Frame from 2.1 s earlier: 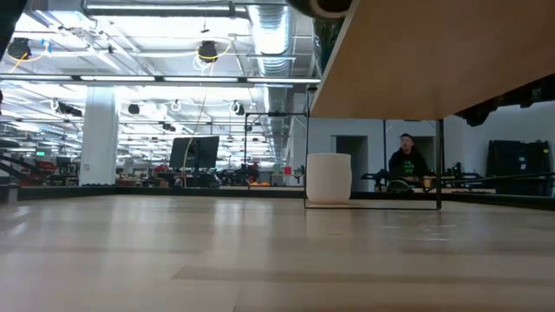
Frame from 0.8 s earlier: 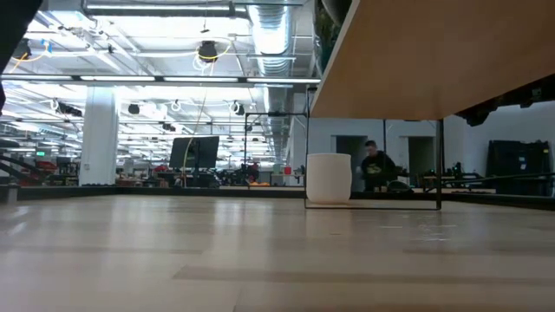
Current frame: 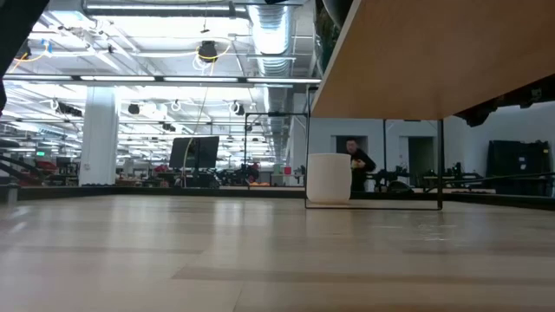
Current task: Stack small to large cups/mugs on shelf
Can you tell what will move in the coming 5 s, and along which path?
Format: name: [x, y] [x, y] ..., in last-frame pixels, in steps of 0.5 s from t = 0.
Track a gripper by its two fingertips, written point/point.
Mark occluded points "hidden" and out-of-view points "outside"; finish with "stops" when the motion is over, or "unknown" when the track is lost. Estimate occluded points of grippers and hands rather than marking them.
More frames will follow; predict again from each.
grey-green cup: [353, 1] [357, 0] [364, 0] [367, 0] [370, 0] stops

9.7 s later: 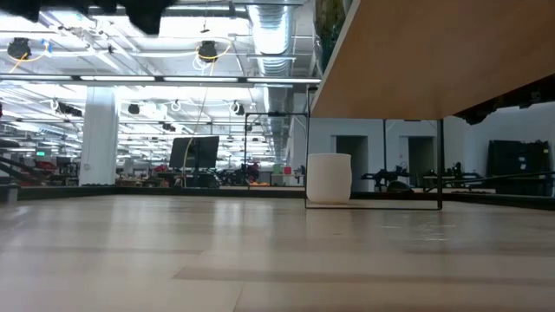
left gripper: outside outside [165, 69]/[178, 85] [165, 80]/[177, 95] [157, 76]/[168, 92] [147, 70]/[159, 87] [148, 80]/[158, 95] [149, 88]/[158, 101] stops
right gripper: [439, 92]/[425, 103] [439, 92]/[425, 103] [439, 92]/[425, 103] [439, 92]/[425, 103] [439, 92]/[425, 103] [439, 92]/[425, 103] [430, 87]/[418, 98] [422, 82]/[412, 94] outside outside outside

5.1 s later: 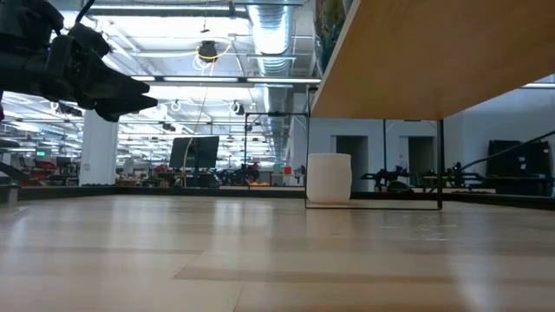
right gripper: outside outside outside outside outside outside outside outside [370, 102]/[373, 111] [364, 113]/[369, 120] [355, 127]/[360, 137]

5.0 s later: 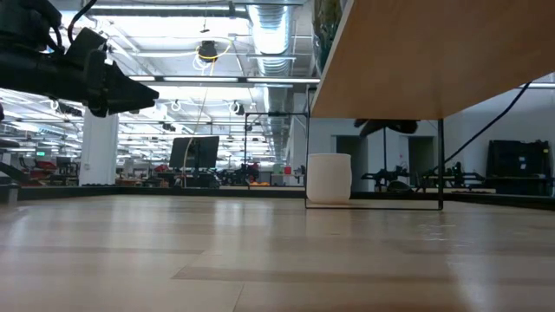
right gripper: [355, 127]/[360, 137] [348, 138]/[353, 149] [343, 145]/[348, 157] [342, 146]/[347, 157] [344, 146]/[349, 157] [345, 147]/[349, 159] [343, 146]/[350, 160] [337, 142]/[351, 161] [334, 145]/[353, 166] [334, 156]/[353, 175] [326, 161]/[346, 177]

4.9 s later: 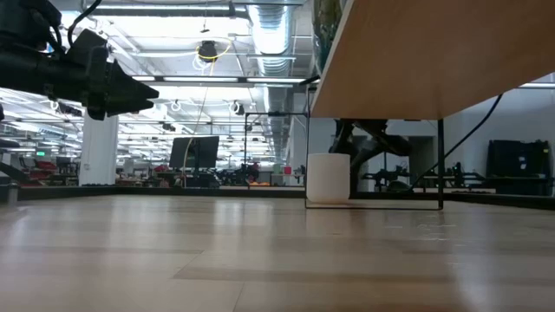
white cup: [328, 179] [328, 179] [328, 179] [327, 179] [324, 175] [321, 169] [319, 154] [325, 114] [336, 89] hidden hidden
right gripper: [326, 161]/[346, 177] [327, 161]/[346, 176] [328, 161]/[345, 175] [330, 162]/[342, 174] [334, 161]/[341, 170] [336, 159]/[342, 168] [336, 144]/[341, 153] [342, 104]/[348, 114] [363, 74]/[369, 83] [377, 65]/[383, 74] outside

